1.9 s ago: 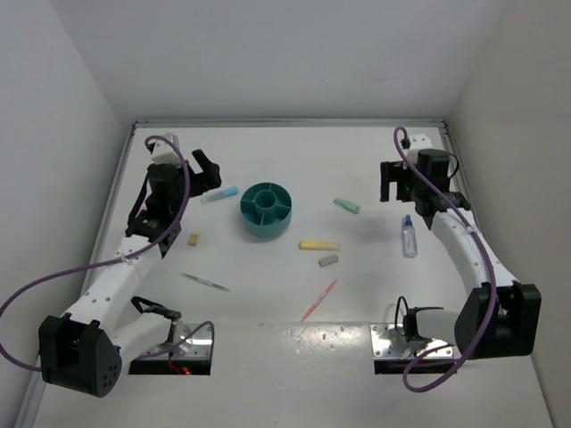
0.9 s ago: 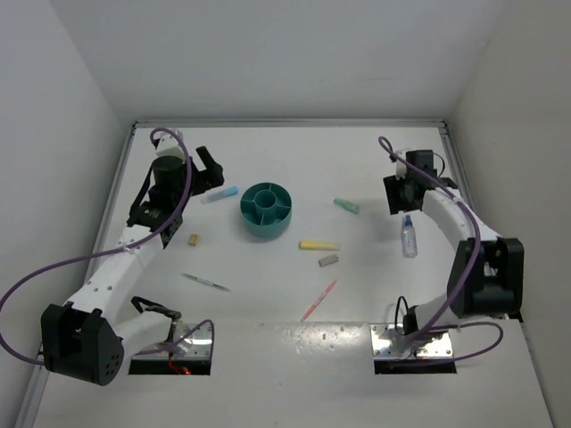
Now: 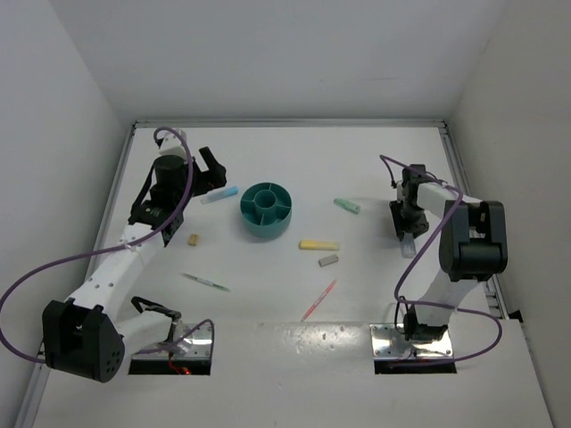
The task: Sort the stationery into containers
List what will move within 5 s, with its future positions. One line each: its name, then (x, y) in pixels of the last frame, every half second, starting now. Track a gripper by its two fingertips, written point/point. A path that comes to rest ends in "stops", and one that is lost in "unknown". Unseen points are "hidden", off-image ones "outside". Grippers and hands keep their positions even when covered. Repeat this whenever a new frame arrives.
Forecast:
clear spray bottle with blue cap: (408, 237) (370, 201) (317, 173) (272, 171) (261, 178) (262, 186) (265, 195) stops
robot's left gripper: (195, 175)/(224, 168) (196, 176)/(225, 169) (196, 176)/(225, 171) (163, 176)/(185, 162) (158, 178)/(180, 163) (159, 179)/(182, 163) (171, 194)/(189, 177) (163, 206)/(177, 187) (142, 231)/(151, 211) (142, 219)/(150, 201) (143, 212)/(150, 195)
robot's right gripper: (402, 239)/(413, 237) (370, 218)/(376, 216) (312, 168)/(313, 161) (259, 174)/(258, 168) (257, 181)/(256, 175) (259, 192)/(258, 186) (261, 198)/(260, 191) (264, 195)/(263, 187) (288, 187)/(297, 166) (300, 214)/(307, 196) (301, 215)/(307, 197)

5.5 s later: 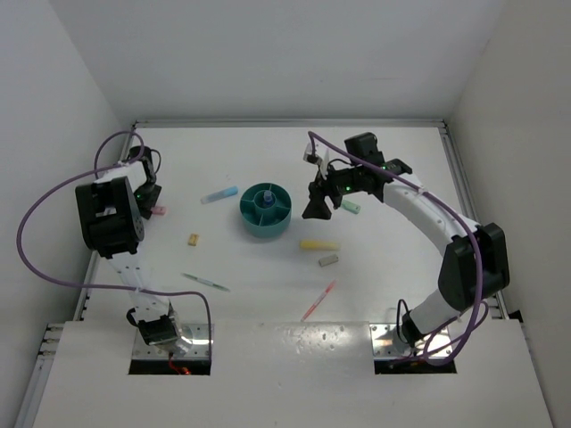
pink highlighter: (150, 211) (169, 195) (192, 176) (247, 182) (248, 202) (248, 198) (249, 209) (250, 216) stops
robot's left gripper: (147, 218)/(152, 205) (150, 214)/(153, 209) (188, 164)/(194, 161) (248, 180)/(254, 182) (245, 202)/(251, 202) (244, 193)/(250, 193) (243, 198)/(250, 197) (247, 190)/(248, 190) (188, 178)/(213, 163) (190, 203)/(215, 190) (189, 203)/(214, 189)
robot's right gripper: (303, 215)/(309, 197) (309, 208)/(315, 193) (313, 220)/(317, 205) (320, 212)/(320, 212) (323, 213)/(324, 212) (325, 212)/(325, 211) (324, 216)/(329, 208) (327, 217)/(339, 201) (350, 214)/(361, 202) (344, 207)/(355, 196) (346, 209)/(351, 203)

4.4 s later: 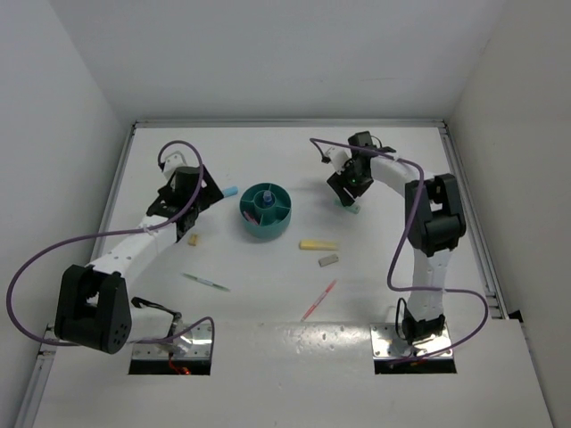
green highlighter: (347, 206) (347, 206) (320, 186) (268, 182) (244, 198) (240, 204) (242, 205) (245, 206) (248, 211) stops
robot's left gripper: (190, 203)/(215, 190) (190, 203)/(215, 190) (185, 200)/(209, 186) (175, 202)/(197, 188) (174, 201)/(196, 187) (173, 200)/(195, 186) (173, 200)/(195, 186) (173, 200)/(195, 186) (174, 200)/(195, 186) (185, 199)/(193, 194) (197, 196)/(217, 175)
robot's right gripper: (344, 204)/(355, 193) (345, 210)/(352, 202) (332, 203)/(335, 200) (261, 186)/(261, 182) (233, 201)/(233, 196) (239, 208)/(239, 203) (239, 206)/(239, 200) (243, 208)/(244, 200) (244, 214)/(245, 197) (243, 207)/(246, 176) (280, 183)/(290, 164)

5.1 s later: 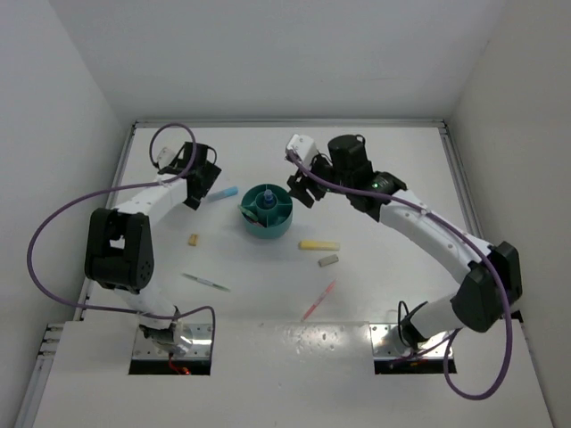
blue highlighter: (219, 194) (219, 194) (219, 194) (219, 194) (219, 194) (220, 201) (225, 185) (230, 164) (244, 174) (251, 183) (254, 192)
robot's left gripper: (200, 199)/(214, 177) (225, 201)/(228, 184) (209, 209)/(209, 193) (210, 201)/(210, 184) (210, 206)/(211, 193) (208, 206)/(209, 200) (191, 164)/(195, 159) (215, 141)/(221, 138) (238, 150)/(244, 149) (248, 167)/(254, 166) (252, 175)/(258, 175)
robot's right gripper: (289, 191)/(300, 172) (303, 190)/(316, 172) (308, 188)/(322, 170) (310, 186)/(324, 169) (311, 185)/(326, 167) (314, 182)/(329, 165) (318, 183)/(327, 172) (318, 190)/(326, 179) (318, 191)/(326, 180) (318, 197)/(328, 182) (319, 199)/(329, 183)

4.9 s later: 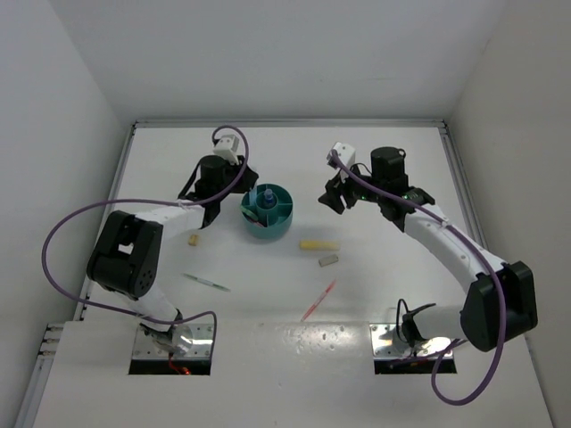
blue highlighter: (252, 192) (259, 193) (259, 193) (259, 193) (259, 193) (259, 193) (259, 193) (259, 193) (259, 193) (261, 193) (266, 192)
yellow highlighter: (319, 245) (319, 245) (319, 245) (319, 245) (319, 245) (320, 246) (273, 189) (235, 170) (239, 175) (244, 181) (246, 187)
robot's left gripper: (252, 175)/(258, 175) (251, 171)/(258, 171) (196, 157)/(221, 153) (184, 179)/(209, 174) (182, 178)/(207, 172) (181, 178)/(207, 172) (179, 178)/(205, 171) stops
robot's right gripper: (319, 198)/(328, 183) (322, 197)/(326, 190) (319, 248)/(321, 230) (318, 256)/(319, 239) (310, 254)/(312, 236) (309, 249)/(309, 246) (262, 178)/(263, 172) (226, 161)/(229, 159) (225, 163)/(227, 160) (238, 172)/(239, 169) (240, 182)/(240, 180)

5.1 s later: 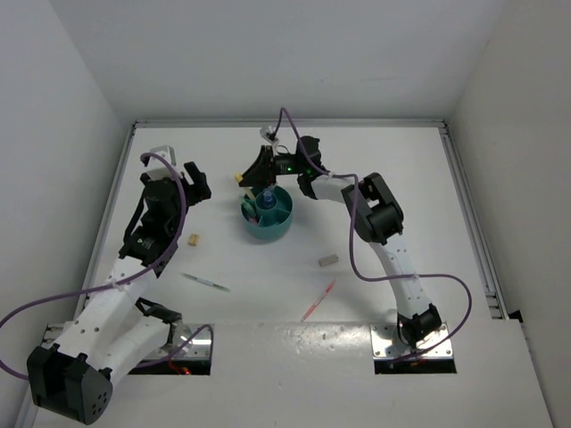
grey eraser: (328, 260) (328, 260) (328, 260) (328, 260) (328, 260) (328, 260) (328, 260) (328, 260) (327, 258) (320, 239) (288, 177)
robot's left gripper: (176, 178)/(203, 173) (177, 179)/(204, 174) (177, 179)/(204, 174) (192, 174)/(192, 174) (185, 187)/(196, 179) (170, 208)/(182, 196) stops
robot's right gripper: (240, 183)/(240, 180) (243, 189)/(241, 180) (247, 186)/(245, 176) (253, 157)/(253, 156) (314, 185)/(319, 174) (349, 268)/(344, 255) (336, 260)/(330, 245) (333, 263)/(327, 250) (332, 265)/(328, 256) (319, 232)/(319, 230) (290, 181)/(292, 179)

